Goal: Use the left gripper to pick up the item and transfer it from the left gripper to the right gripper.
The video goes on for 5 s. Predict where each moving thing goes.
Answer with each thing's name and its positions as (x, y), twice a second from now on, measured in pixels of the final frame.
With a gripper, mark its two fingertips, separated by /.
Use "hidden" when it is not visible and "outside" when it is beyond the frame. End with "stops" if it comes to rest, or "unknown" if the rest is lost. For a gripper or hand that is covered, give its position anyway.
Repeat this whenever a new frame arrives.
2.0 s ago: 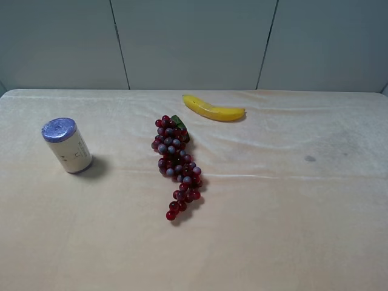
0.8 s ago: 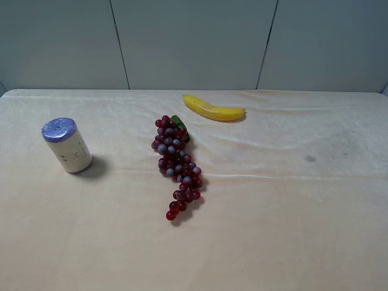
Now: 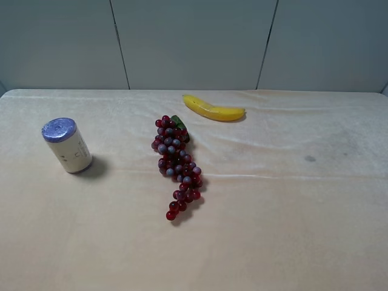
white roll of bags with purple ends: (67, 146) (67, 146) (67, 146) (67, 146) (67, 146) (66, 145) (100, 132) (153, 114) (204, 97) (226, 105) (246, 112)
left gripper: outside outside (0, 115)/(4, 118) (19, 136)/(73, 141) (37, 136)/(80, 142) (43, 132)/(80, 140) (74, 119)/(111, 122) (124, 102)/(160, 96) (171, 87)/(208, 73) (192, 95)/(231, 80) (211, 102)/(252, 86)

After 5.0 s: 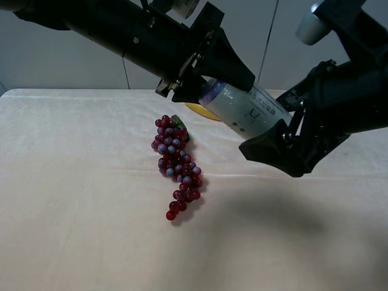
white roll of bags with purple ends: (246, 112) (246, 113) (246, 113) (248, 113) (248, 113) (248, 113) (248, 113) (248, 113) (254, 118) (281, 118) (306, 131)
left gripper: (211, 102)/(252, 85) (212, 103)/(253, 86) (212, 103)/(254, 87) (193, 86)/(242, 52) (111, 43)/(149, 9) (11, 12)/(53, 0) outside outside outside outside outside
right gripper: (242, 152)/(276, 102) (231, 144)/(263, 104) (228, 141)/(259, 105) (229, 146)/(264, 109) (229, 147)/(264, 110) (229, 147)/(264, 110) (229, 147)/(264, 110) (229, 147)/(264, 110) (235, 149)/(269, 116) (262, 143)/(295, 120) (289, 151)/(320, 134)

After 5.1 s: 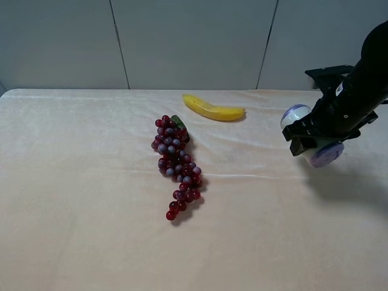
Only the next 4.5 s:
white roll of bags with purple ends: (312, 136) (301, 152) (298, 159) (298, 168) stops
right gripper: (295, 155)/(326, 138) (286, 169)/(316, 153) (281, 173)/(317, 160) (276, 173)/(318, 164) (289, 150)/(335, 142) (335, 132)/(372, 125) outside outside outside outside

